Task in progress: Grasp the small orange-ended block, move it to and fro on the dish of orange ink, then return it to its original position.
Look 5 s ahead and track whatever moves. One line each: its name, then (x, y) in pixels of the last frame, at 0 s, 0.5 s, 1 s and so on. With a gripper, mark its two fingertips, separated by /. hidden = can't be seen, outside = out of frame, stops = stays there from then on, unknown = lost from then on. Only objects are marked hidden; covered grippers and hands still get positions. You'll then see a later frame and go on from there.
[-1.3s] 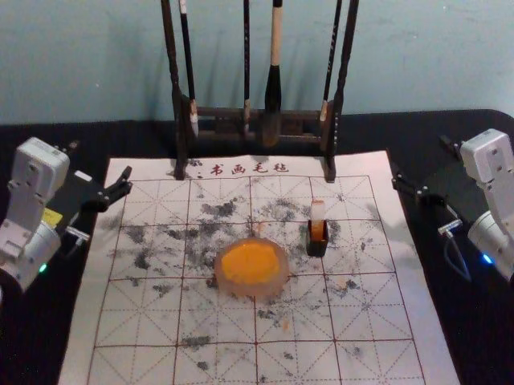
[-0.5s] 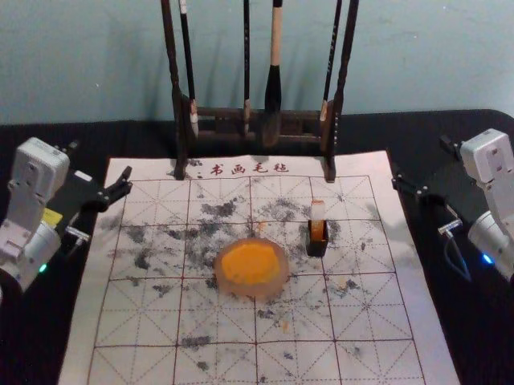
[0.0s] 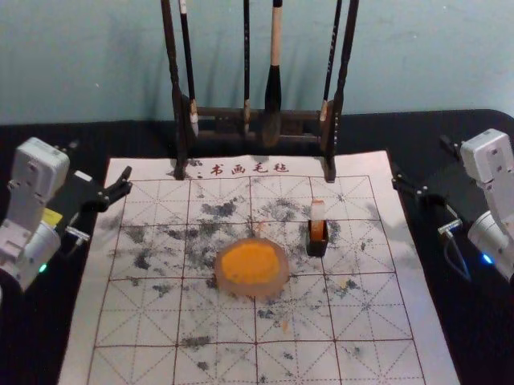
robot's right gripper: (395, 164)/(441, 137) (395, 164)/(441, 137) (390, 165)/(435, 138) (357, 187)/(391, 158) (335, 209)/(354, 183) (323, 214)/(340, 187) (311, 212)/(328, 185) (302, 214)/(320, 186) (300, 215)/(318, 187) (301, 214)/(317, 189) (305, 207)/(313, 195)

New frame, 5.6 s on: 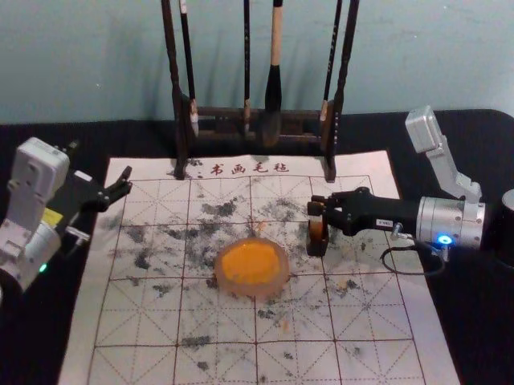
small orange-ended block: (316, 222) (316, 218) (324, 191) (307, 187) (274, 200) (258, 225) (252, 234) (250, 238) (251, 239) (257, 241) (256, 245)
robot's right gripper: (310, 203)/(312, 199) (309, 199)/(312, 195) (318, 177)/(322, 172) (311, 145)/(316, 140) (268, 173)/(273, 167) (248, 208)/(252, 202) (242, 213)/(247, 207) (240, 218)/(245, 212) (242, 217)/(246, 212) (249, 216)/(253, 211) (251, 225)/(256, 219)

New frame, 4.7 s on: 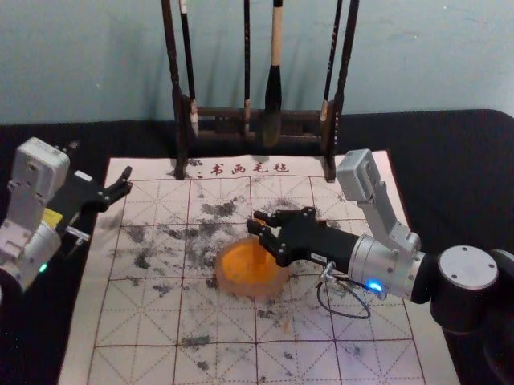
small orange-ended block: (259, 241) (255, 248) (248, 252) (241, 243) (247, 236) (253, 239) (256, 246) (250, 244) (243, 240) (247, 238) (259, 238)
robot's right gripper: (250, 220)/(255, 214) (250, 228)/(254, 223) (238, 232)/(243, 226) (230, 221)/(234, 216) (237, 214)/(242, 209) (250, 215)/(255, 210) (249, 223)/(254, 218) (234, 231)/(238, 225) (228, 219)/(233, 214) (240, 211)/(244, 206) (252, 215)/(256, 210)

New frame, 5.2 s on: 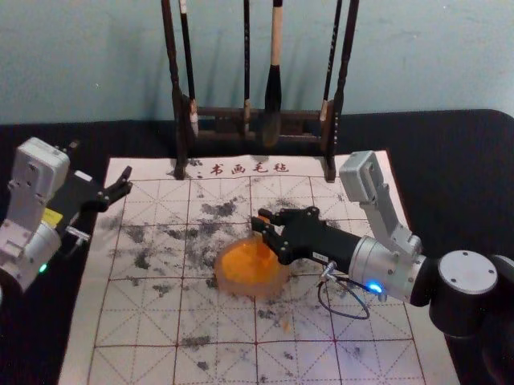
small orange-ended block: (263, 238) (258, 247) (243, 245) (247, 240) (251, 235) (282, 214) (313, 205) (324, 216) (324, 217) stops
robot's right gripper: (255, 217)/(259, 212) (248, 225)/(253, 220) (234, 224)/(238, 219) (241, 216)/(245, 211) (243, 216)/(247, 211) (272, 181)/(278, 176) (312, 182)/(318, 178) (324, 194)/(331, 190) (322, 197)/(329, 193) stops

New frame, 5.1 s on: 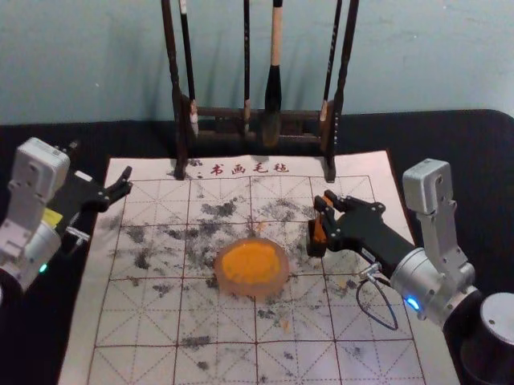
robot's right gripper: (319, 196)/(326, 193) (324, 198)/(331, 195) (323, 198)/(330, 195) (320, 203)/(327, 200) (320, 203)/(326, 200) (309, 206)/(334, 193) (300, 211)/(343, 190) (333, 171)/(382, 152) (354, 203)/(401, 186) stops

